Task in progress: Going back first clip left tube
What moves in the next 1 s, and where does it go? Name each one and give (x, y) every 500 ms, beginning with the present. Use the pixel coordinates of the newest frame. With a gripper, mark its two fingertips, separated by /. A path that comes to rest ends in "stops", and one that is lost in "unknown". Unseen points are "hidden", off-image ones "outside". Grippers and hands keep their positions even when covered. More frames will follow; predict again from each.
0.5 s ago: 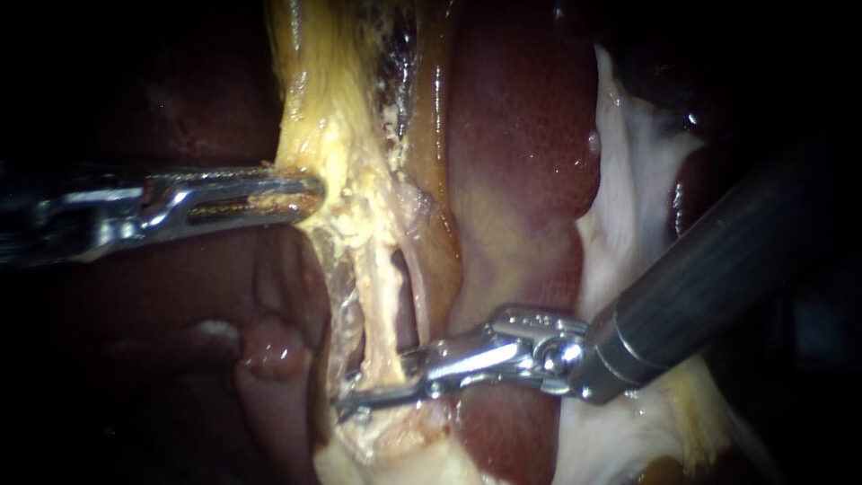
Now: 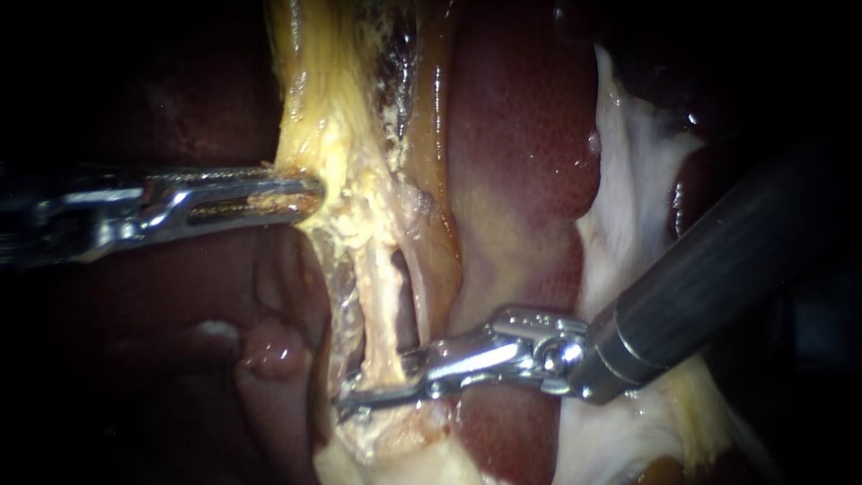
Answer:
white surgical clip: (377, 392) (381, 370) (380, 369)
right gripper: (343, 389)/(338, 407) (368, 327)/(361, 401) (458, 261)/(470, 349)

